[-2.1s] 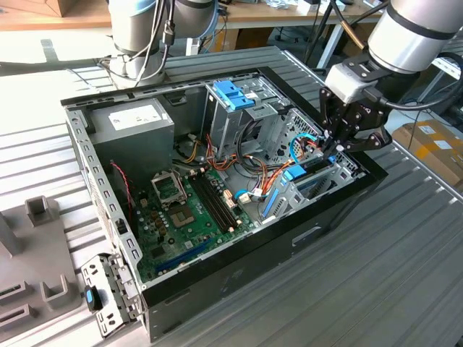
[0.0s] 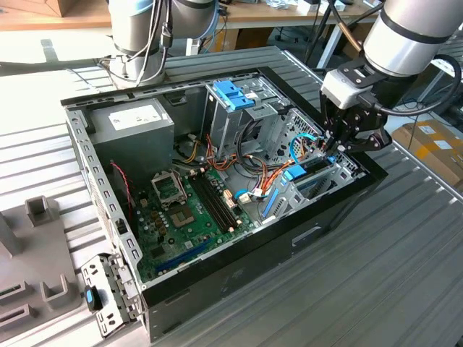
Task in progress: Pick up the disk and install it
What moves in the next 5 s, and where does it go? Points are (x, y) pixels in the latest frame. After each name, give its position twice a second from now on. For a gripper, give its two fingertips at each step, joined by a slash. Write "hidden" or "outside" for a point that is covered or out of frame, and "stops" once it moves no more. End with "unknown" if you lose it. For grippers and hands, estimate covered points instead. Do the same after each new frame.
gripper: (329, 150)/(332, 153) (324, 150)/(327, 153) (321, 151)/(323, 154) (319, 153)/(322, 155) (319, 154)/(321, 156) (319, 154)/(321, 157) (319, 154)/(321, 157) (318, 155)/(321, 158) (317, 156)/(319, 159) stops

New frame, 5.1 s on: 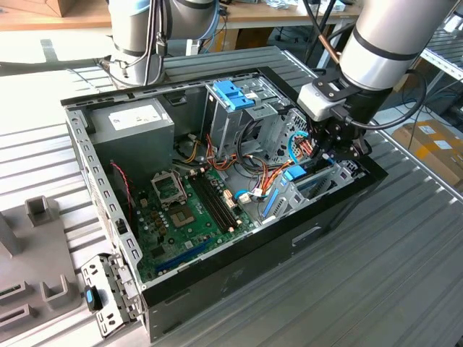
gripper: (315, 157)/(318, 161) (313, 154)/(320, 163) (315, 151)/(323, 159) (318, 151)/(322, 156) (322, 154)/(322, 154) (323, 157)/(323, 157) (323, 156)/(323, 157) (315, 155)/(315, 156) (315, 150)/(315, 150) (318, 149)/(318, 149) (321, 148)/(322, 148)

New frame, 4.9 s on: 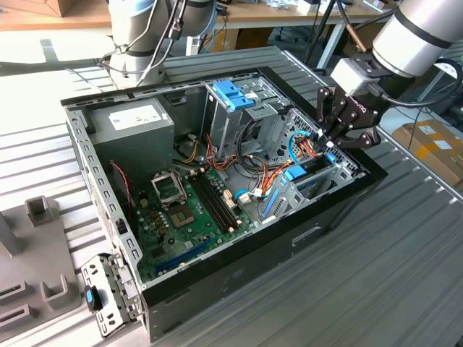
gripper: (320, 148)/(321, 148) (324, 147)/(324, 148) (327, 146)/(327, 146) (331, 143)/(332, 143) (333, 141)/(333, 142) (333, 141)/(333, 142) (333, 141)/(333, 141) (332, 141)/(333, 141) (332, 141)/(332, 142) (330, 139)/(334, 144) (327, 135)/(337, 148)

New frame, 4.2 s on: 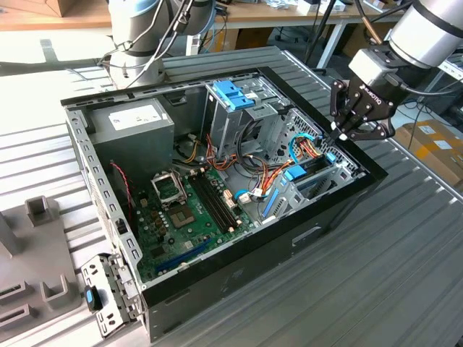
gripper: (332, 141)/(332, 142) (328, 137)/(336, 146) (327, 134)/(338, 148) (328, 131)/(340, 145) (323, 133)/(334, 147) (319, 139)/(331, 153) (329, 150)/(329, 150) (329, 151)/(329, 151) (329, 151)/(329, 151) (325, 146)/(333, 155) (325, 146)/(333, 155)

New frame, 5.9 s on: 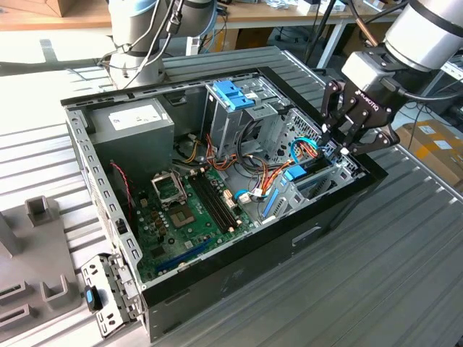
gripper: (322, 144)/(332, 157) (319, 147)/(329, 160) (318, 148)/(328, 161) (319, 149)/(327, 160) (323, 154)/(323, 155) (323, 155)/(323, 155) (323, 155)/(323, 155) (319, 150)/(327, 159) (318, 151)/(326, 160) (316, 153)/(323, 162) (315, 155)/(322, 164)

